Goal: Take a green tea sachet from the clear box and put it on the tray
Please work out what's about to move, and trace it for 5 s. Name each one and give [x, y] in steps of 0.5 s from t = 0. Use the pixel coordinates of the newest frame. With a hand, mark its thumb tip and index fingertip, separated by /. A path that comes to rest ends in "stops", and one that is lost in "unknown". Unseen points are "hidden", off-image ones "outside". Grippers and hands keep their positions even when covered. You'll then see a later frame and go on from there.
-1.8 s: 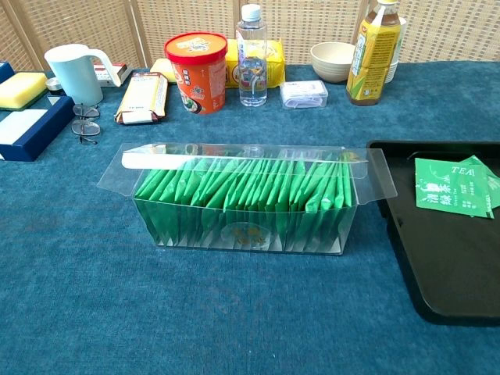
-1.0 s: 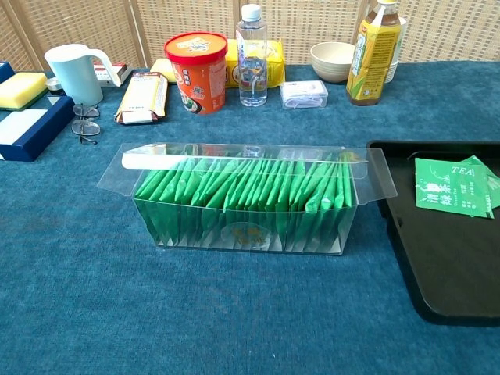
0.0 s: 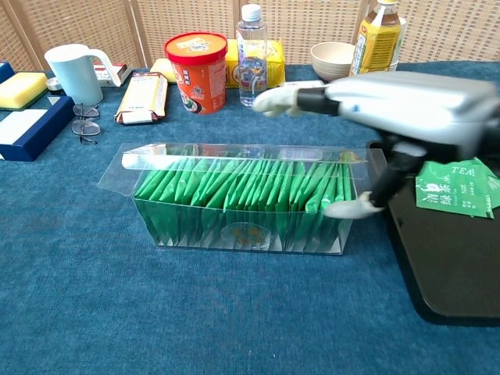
clear plastic tea box: [246, 198] [247, 196] [247, 193] [247, 185] [247, 176] [247, 171] [249, 170] [250, 170] [251, 174] stops
five-fingered robot hand: [326, 212]/[254, 106] [296, 188]/[236, 106] [276, 160]/[226, 98] [270, 124]/[229, 80] [266, 100]/[238, 82] [268, 91]/[257, 95] [270, 88]/[266, 99] [271, 86]/[252, 81] [269, 97]/[238, 72] [266, 109]/[227, 67] [273, 129]/[225, 80]

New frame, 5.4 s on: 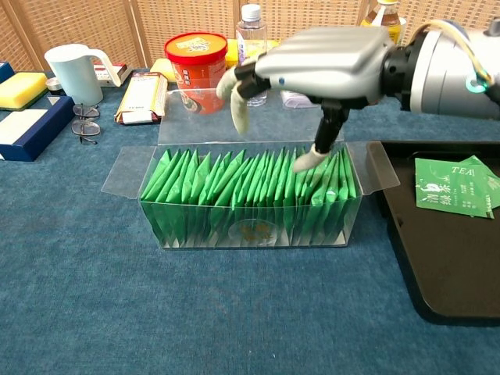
green tea sachet: [280, 193] [279, 193] [277, 193] [273, 193] [269, 192] [266, 191] [263, 189] [261, 187] [262, 180] [263, 171] [262, 166]
five-fingered robot hand: [295, 169]/[242, 130] [301, 185]/[253, 159] [294, 187]/[248, 166] [285, 189]/[238, 169] [279, 186]/[239, 163] [270, 184]/[237, 161] [260, 183]/[237, 163] [252, 180]/[241, 164] [254, 173]/[248, 158] [255, 160]/[245, 152] [251, 154]/[243, 150]

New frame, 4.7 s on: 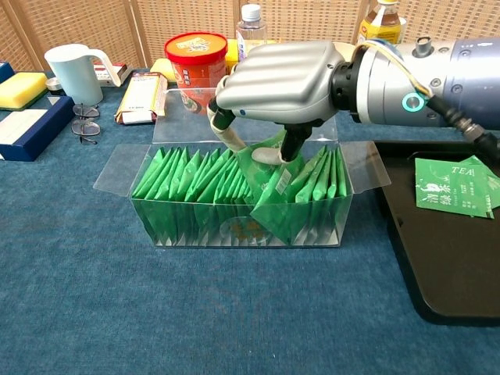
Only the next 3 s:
green tea sachet: [263, 166] [262, 166] [289, 128] [346, 89] [436, 101] [448, 162] [431, 202]
five-fingered robot hand: [253, 155]/[243, 151] [250, 154]/[243, 149] [282, 102]/[271, 93] [342, 57]/[332, 46] [441, 70]/[432, 61] [492, 84]/[465, 49] outside

